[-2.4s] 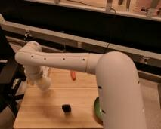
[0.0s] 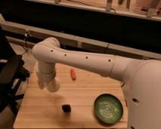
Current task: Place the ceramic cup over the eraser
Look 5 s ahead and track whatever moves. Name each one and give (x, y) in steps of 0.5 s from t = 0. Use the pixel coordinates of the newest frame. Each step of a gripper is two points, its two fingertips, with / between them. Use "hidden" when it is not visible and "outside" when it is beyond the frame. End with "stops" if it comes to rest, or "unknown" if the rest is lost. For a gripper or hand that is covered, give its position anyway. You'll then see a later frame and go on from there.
white ceramic cup: (53, 85) (55, 87) (57, 89) (59, 91) (61, 93) (63, 95) (63, 95) (64, 95) (64, 97) (63, 102) (64, 103)
robot's right gripper: (46, 92)/(44, 91) (50, 96)/(47, 95) (54, 100)/(51, 98) (56, 103)/(53, 101) (57, 101)/(55, 100) (57, 100)/(56, 100) (58, 100)/(56, 99) (59, 100)/(57, 99) (59, 100)/(58, 99) (58, 106)/(57, 105) (58, 112)/(56, 111)

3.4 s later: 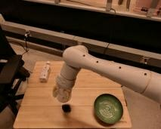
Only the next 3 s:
white ceramic cup: (64, 95) (64, 96) (63, 101) (64, 103) (64, 105) (65, 106) (65, 107)
robot's right gripper: (59, 100)/(57, 99) (59, 100)/(58, 99) (59, 105)/(57, 104) (58, 111)/(56, 110) (59, 113)/(58, 112) (65, 114)/(54, 107) (69, 113)/(53, 103)

